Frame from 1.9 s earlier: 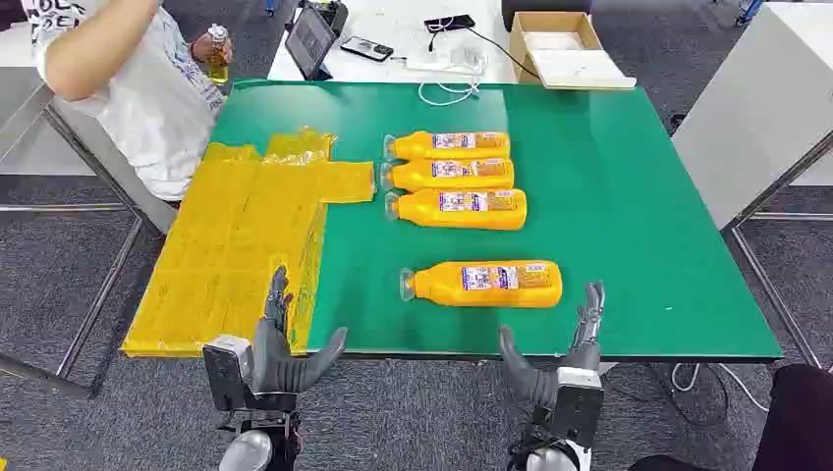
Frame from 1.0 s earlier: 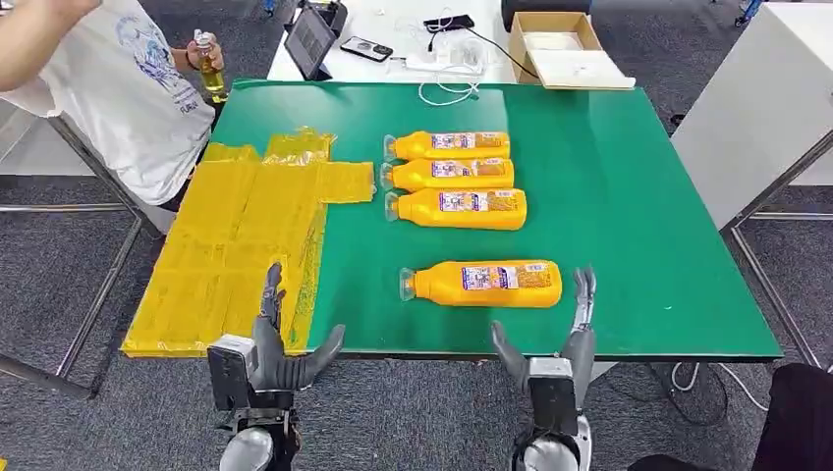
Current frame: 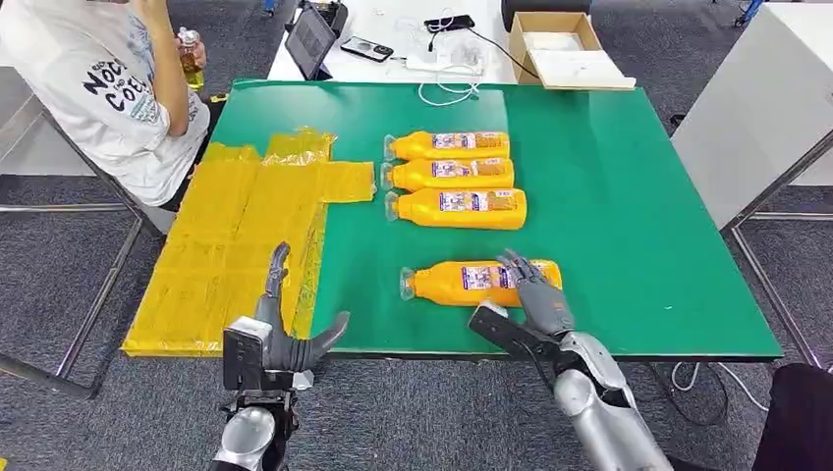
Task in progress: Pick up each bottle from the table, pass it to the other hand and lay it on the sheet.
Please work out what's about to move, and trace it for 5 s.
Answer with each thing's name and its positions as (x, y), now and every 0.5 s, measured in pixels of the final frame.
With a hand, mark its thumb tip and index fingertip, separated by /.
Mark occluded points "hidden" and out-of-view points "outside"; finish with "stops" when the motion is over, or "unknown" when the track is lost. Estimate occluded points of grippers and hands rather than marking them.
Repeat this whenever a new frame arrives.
orange detergent bottle: (484, 284) (487, 282) (489, 280) (489, 282) (489, 280) (484, 263) (479, 238) (473, 214) (395, 248) (334, 279) (327, 283)
clear drink bottle: (190, 60) (187, 51) (185, 42) (178, 38) hidden hidden hidden hidden (152, 10) (159, 20) (170, 31)
left robot hand: (346, 312)/(285, 243) (350, 313)/(292, 244) (354, 314)/(298, 245) (354, 314)/(299, 246) (357, 315)/(304, 249) (359, 316)/(308, 250) (371, 316)/(326, 244) (383, 316)/(343, 239) (392, 315)/(356, 231) (388, 314)/(355, 229) (382, 314)/(354, 237)
right robot hand: (484, 306)/(500, 256) (484, 303)/(495, 247) (484, 299)/(491, 238) (487, 299)/(493, 241) (504, 301)/(511, 242) (506, 290)/(513, 247) (499, 279)/(520, 230) (492, 268)/(528, 213) (423, 309)/(451, 243) (370, 341)/(381, 268) (362, 344)/(366, 269)
human hand on the left: outside outside (193, 57)/(206, 55) (180, 44)/(198, 36) (177, 14)/(193, 10) outside outside outside (154, 16)/(171, 6) (162, 34)/(178, 27) (174, 51)/(191, 46)
human hand on the right: (182, 48)/(199, 42) (177, 38)/(197, 33) (172, 29)/(195, 23) (190, 22)/(206, 14) (196, 27)/(209, 25) (190, 21)/(204, 29) (187, 19)/(202, 28) (184, 18)/(199, 26) (159, 16)/(179, 13) (146, 16)/(170, 5) (153, 17)/(174, 6)

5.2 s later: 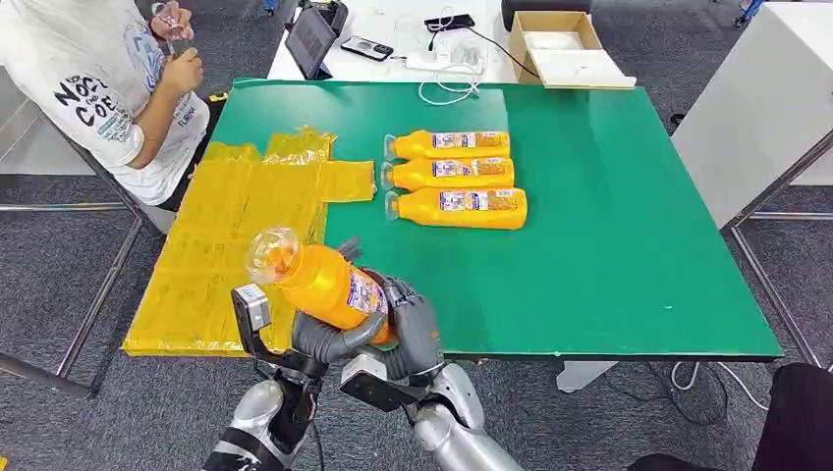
orange detergent bottle: (327, 285) (324, 286) (321, 270) (294, 220) (290, 203) (277, 225) (263, 246) (259, 260) (260, 257) (262, 261) (262, 265)
orange detergent bottle: (459, 208) (459, 208) (459, 208) (459, 208) (460, 208) (463, 209) (466, 210) (482, 290) (472, 290) stops
clear drink bottle: (174, 34) (178, 42) (180, 43) (181, 47) (186, 46) (206, 53) (226, 60) (239, 60) (237, 64) (231, 66) (199, 47)
white handheld controller: hidden hidden hidden (786, 426) (726, 415) (710, 422) (694, 429) (689, 431) (707, 424) (748, 417) (810, 425)
left robot hand: (381, 315)/(355, 241) (379, 312)/(357, 260) (371, 295)/(342, 248) (322, 244)/(268, 200) (304, 235)/(274, 181) (289, 249)/(269, 200) (273, 264)/(264, 219) (275, 281)/(262, 233) (281, 281)/(268, 225) (279, 271)/(264, 218) (256, 230)/(259, 196)
right robot hand: (361, 345)/(363, 269) (354, 346)/(350, 261) (366, 351)/(384, 260) (434, 322)/(459, 223) (465, 316)/(489, 215) (462, 311)/(481, 212) (458, 306)/(472, 208) (448, 308)/(458, 217) (445, 307)/(454, 221) (446, 305)/(456, 223) (459, 300)/(472, 224)
human hand on the left: (178, 55)/(195, 49) (181, 59)/(198, 53) (183, 60)/(199, 55) (184, 62)/(200, 57) (207, 74)/(223, 71) (317, 131)/(337, 142) (427, 187)/(452, 213) (440, 261)/(458, 290) (399, 233)/(422, 254) (261, 87)/(281, 90) (209, 67)/(228, 65)
human hand on the right: (158, 17)/(176, 5) (161, 23)/(181, 17) (170, 29)/(196, 21) (168, 26)/(190, 23) (176, 30)/(202, 19) (199, 36)/(220, 27) (221, 42)/(238, 35) (235, 49)/(249, 43) (234, 53)/(247, 48) (225, 52)/(238, 48) (185, 30)/(200, 19)
second person's hand: outside outside outside (809, 423)/(759, 418) (742, 396)/(706, 386) (723, 405)/(691, 395) (704, 414)/(675, 405) (703, 417)/(668, 410) (738, 415)/(685, 405) (777, 417)/(723, 399) (820, 419)/(793, 420)

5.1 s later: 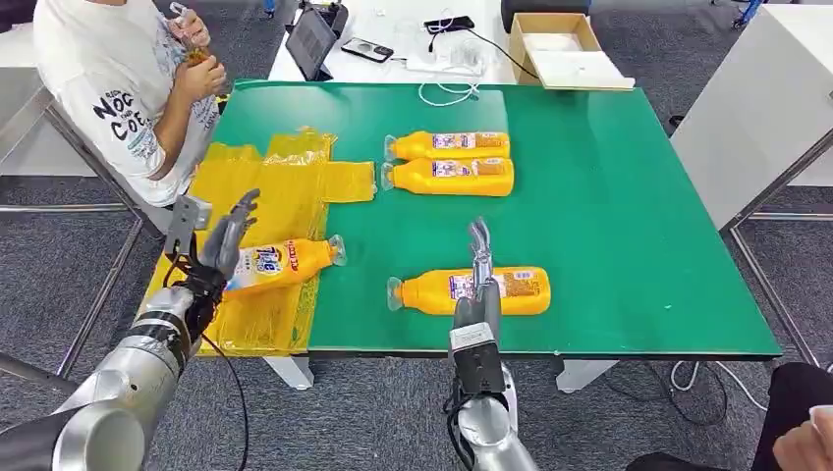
orange detergent bottle: (262, 265) (262, 265) (261, 240) (261, 194) (263, 140) stops
orange detergent bottle: (472, 291) (472, 291) (472, 291) (472, 291) (472, 291) (472, 291) (469, 292) (464, 293) (453, 295) (441, 292) (452, 254)
clear drink bottle: (193, 43) (190, 59) (190, 53) (193, 52) (196, 60) (190, 73) (187, 77) (186, 78) (186, 79) (189, 78) (200, 74)
left robot hand: (251, 221)/(258, 191) (255, 194)/(197, 140) (309, 251)/(258, 182) (346, 284)/(305, 206) (364, 291)/(333, 209) (370, 294)/(340, 214) (375, 295)/(346, 215) (379, 297)/(351, 217) (382, 301)/(356, 219) (384, 301)/(357, 221) (372, 294)/(334, 219)
right robot hand: (462, 299)/(475, 224) (416, 314)/(459, 235) (472, 291)/(504, 226) (494, 289)/(512, 226) (477, 306)/(478, 235) (490, 316)/(481, 247) (501, 319)/(496, 254) (506, 320)/(506, 260) (498, 322)/(496, 269) (485, 320)/(490, 271) (496, 302)/(510, 248)
human hand on the left: (199, 62)/(217, 60) (191, 65)/(212, 65) (205, 180)/(224, 154) (211, 198)/(228, 164) (199, 89)/(214, 76) (181, 61)/(197, 57) (178, 68)/(194, 62) (177, 73)/(193, 67) (177, 74)/(193, 68) (176, 71)/(192, 66) (214, 76)/(228, 81)
human hand on the right: (177, 26)/(193, 13) (180, 42)/(198, 34) (180, 42)/(201, 35) (183, 44)/(206, 38) (185, 49)/(209, 46) (183, 54)/(203, 56) (179, 55)/(200, 60) (176, 55)/(198, 63) (176, 56)/(198, 64) (179, 57)/(200, 62) (189, 60)/(208, 56)
second person's hand: (829, 419)/(807, 424) outside outside outside outside outside outside outside (830, 441)/(817, 447) (830, 442)/(817, 449) outside

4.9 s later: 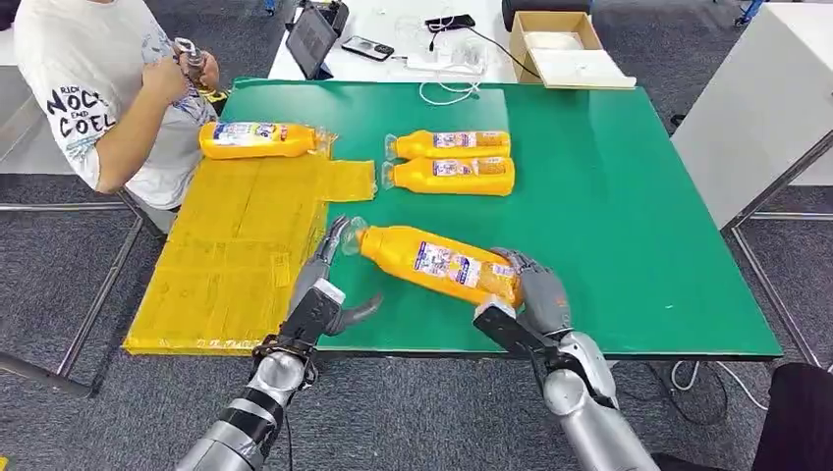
orange detergent bottle: (436, 263) (514, 219) (500, 223) (355, 276) (348, 280) (340, 284) stops
orange detergent bottle: (450, 176) (450, 176) (453, 229) (458, 281) (460, 285) (462, 288) stops
clear drink bottle: (199, 73) (202, 78) (217, 78) (220, 78) (210, 74) (201, 69) (191, 65) (183, 55) (181, 55) (181, 47) (186, 13)
left robot hand: (380, 297)/(346, 219) (340, 285)/(284, 220) (346, 288)/(298, 225) (392, 321)/(387, 234) (388, 322)/(381, 235) (385, 322)/(374, 236) (381, 323)/(368, 237) (377, 319)/(364, 238) (375, 312)/(356, 235) (366, 300)/(337, 227) (356, 294)/(340, 229)
right robot hand: (487, 306)/(495, 251) (531, 288)/(570, 234) (521, 291)/(557, 234) (411, 328)/(427, 258) (400, 334)/(416, 264) (390, 340)/(404, 270) (379, 346)/(393, 276) stops
human hand on the left: (173, 59)/(187, 60) (380, 148)/(392, 164) (401, 211)/(407, 234) (362, 265)/(377, 286) (302, 192)/(318, 206) (243, 119)/(259, 127) (184, 46)/(199, 47) (174, 28)/(191, 27) (172, 29)/(190, 27) (172, 41)/(188, 40) (182, 60)/(198, 59)
human hand on the right: (190, 60)/(208, 56) (187, 61)/(208, 59) (206, 66)/(229, 64) (208, 64)/(232, 62) (198, 55)/(220, 56) (187, 46)/(209, 49) (177, 36)/(198, 43) (167, 31)/(185, 32) (162, 32)/(183, 33) (166, 30)/(187, 29) (176, 9)/(198, 4)

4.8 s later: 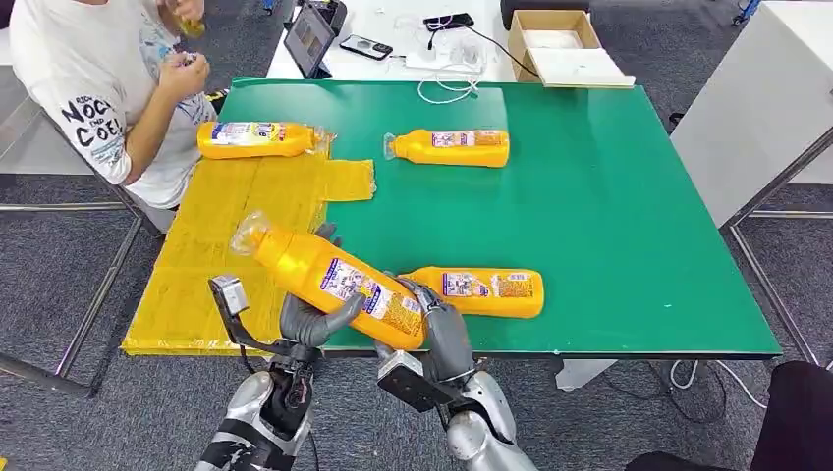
orange detergent bottle: (333, 282) (336, 288) (339, 294) (335, 281) (273, 217) (231, 205) (229, 234) (228, 255) (230, 269) stops
clear drink bottle: (186, 13) hidden hidden hidden hidden hidden hidden hidden (181, 41) (176, 58) (182, 64)
white handheld controller: hidden hidden hidden hidden (756, 418) (720, 421) (698, 425) (703, 429) (721, 422) (806, 430) hidden
left robot hand: (359, 297)/(332, 225) (350, 289)/(353, 234) (354, 295)/(349, 247) (359, 285)/(346, 241) (311, 222)/(257, 205) (271, 220)/(228, 186) (268, 254)/(251, 196) (269, 274)/(257, 213) (284, 284)/(266, 223) (255, 226)/(230, 191) (281, 232)/(222, 186)
right robot hand: (376, 344)/(389, 275) (377, 347)/(389, 276) (377, 351)/(391, 284) (374, 360)/(396, 284) (412, 339)/(429, 257) (470, 315)/(485, 221) (488, 309)/(504, 207) (482, 309)/(498, 206) (477, 307)/(494, 205) (456, 294)/(481, 212) (442, 296)/(471, 223)
human hand on the left: (181, 56)/(199, 56) (185, 65)/(197, 62) (183, 63)/(195, 61) (182, 62)/(194, 60) (182, 62)/(193, 59) (179, 61)/(190, 59) (177, 59)/(189, 60) (177, 56)/(190, 60) (176, 39)/(187, 34) (166, 37)/(179, 32) (170, 44)/(185, 41)
human hand on the right: (176, 9)/(198, 4) outside outside outside outside outside outside outside (171, 27)/(189, 23) (163, 43)/(182, 42) (168, 47)/(187, 47)
second person's hand: outside outside outside outside (784, 423)/(734, 405) (741, 417)/(699, 403) (719, 416)/(678, 405) (732, 421)/(682, 409) (753, 419)/(697, 402) (816, 429)/(793, 426) outside

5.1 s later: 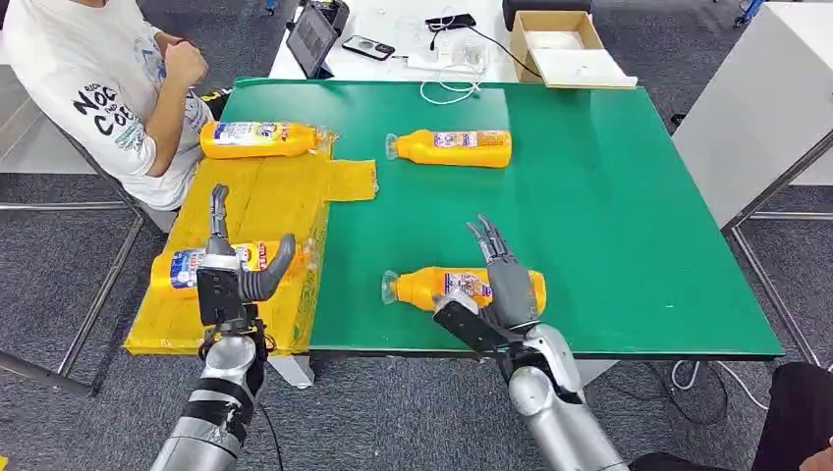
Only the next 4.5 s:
orange detergent bottle: (230, 268) (230, 268) (230, 268) (232, 261) (240, 226) (248, 192) (253, 164) stops
orange detergent bottle: (465, 291) (464, 289) (464, 287) (462, 280) (455, 258) (447, 235) (454, 213) (518, 192) (407, 250) (353, 273)
clear drink bottle: (184, 65) (189, 74) (195, 84) (200, 91) (206, 91) (212, 91) (217, 91) hidden hidden hidden
left robot hand: (290, 237)/(223, 186) (308, 249)/(244, 193) (327, 262)/(265, 201) (341, 273)/(283, 208) (344, 276)/(286, 212) (346, 280)/(289, 216) (351, 283)/(298, 220) (370, 285)/(331, 219) (381, 299)/(366, 219) (382, 305)/(377, 219)
right robot hand: (440, 298)/(470, 225) (457, 304)/(474, 233) (473, 309)/(478, 240) (485, 311)/(481, 243) (475, 296)/(481, 231) (466, 282)/(481, 218) (466, 267)/(494, 206) (507, 252)/(562, 195) (423, 305)/(450, 239) (376, 329)/(390, 259)
human hand on the left: (172, 46)/(187, 43) (178, 53)/(194, 53) (185, 61)/(200, 62) (192, 67)/(207, 70) (200, 62)/(213, 68) (209, 57)/(220, 66) (217, 57)/(226, 67) (221, 72)/(227, 85) (215, 86)/(226, 96) (185, 60)/(198, 66)
human hand on the right: (169, 47)/(189, 48) (175, 54)/(195, 56) (181, 61)/(202, 64) (186, 66)/(207, 70) outside outside outside outside outside (241, 81)/(250, 85)

